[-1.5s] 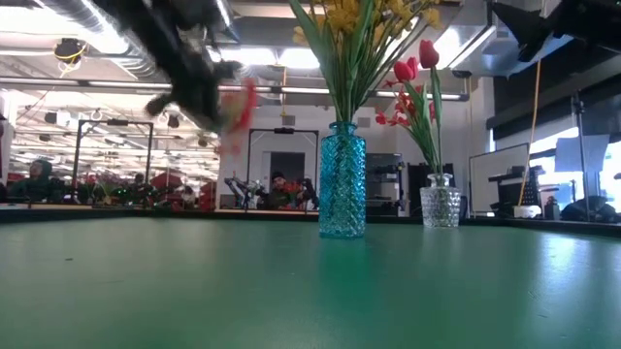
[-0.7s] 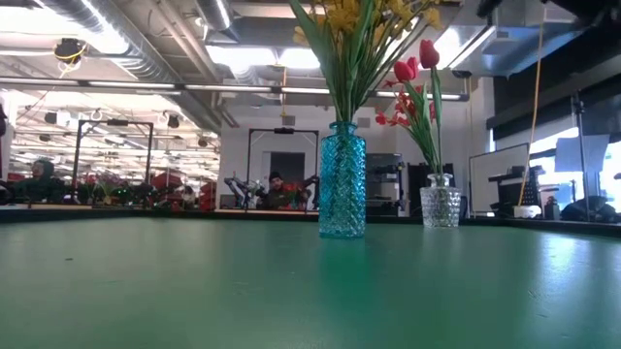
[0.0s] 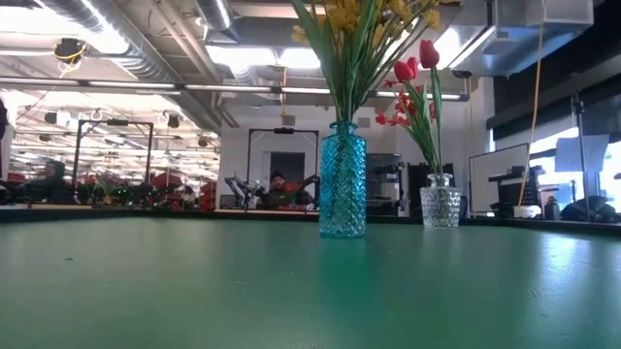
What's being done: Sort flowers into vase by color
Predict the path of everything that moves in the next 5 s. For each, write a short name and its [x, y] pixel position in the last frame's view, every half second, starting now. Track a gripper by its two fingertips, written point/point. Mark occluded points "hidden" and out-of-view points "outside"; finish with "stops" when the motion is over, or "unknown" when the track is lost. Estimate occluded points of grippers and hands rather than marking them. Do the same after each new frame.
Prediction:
red blossom flower stem: hidden hidden hidden hidden hidden hidden [440, 34] [445, 61] [445, 84] [446, 101] [454, 104]
robot's left gripper: outside outside outside outside outside outside [283, 12]/[290, 10] [257, 57]/[258, 57] [253, 78]/[253, 78] [248, 90]/[249, 90] [249, 91]/[249, 91]
robot's right gripper: outside outside outside outside outside outside [441, 25]/[441, 25] [440, 68]/[440, 68] [434, 90]/[434, 90] [434, 99]/[441, 101] [468, 76]/[482, 83]

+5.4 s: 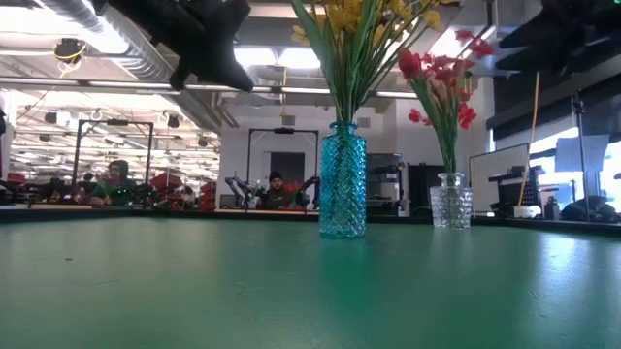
robot's left gripper: [251, 87]/[252, 87] [270, 28]/[270, 28] [262, 1]/[262, 1] [209, 33]/[209, 33] [161, 44]/[161, 44] [161, 72]/[161, 72] stops
robot's right gripper: [500, 38]/[497, 60] [502, 30]/[498, 36] [503, 28]/[503, 29] [505, 50]/[505, 50] [507, 67]/[507, 67] [501, 76]/[501, 76] stops

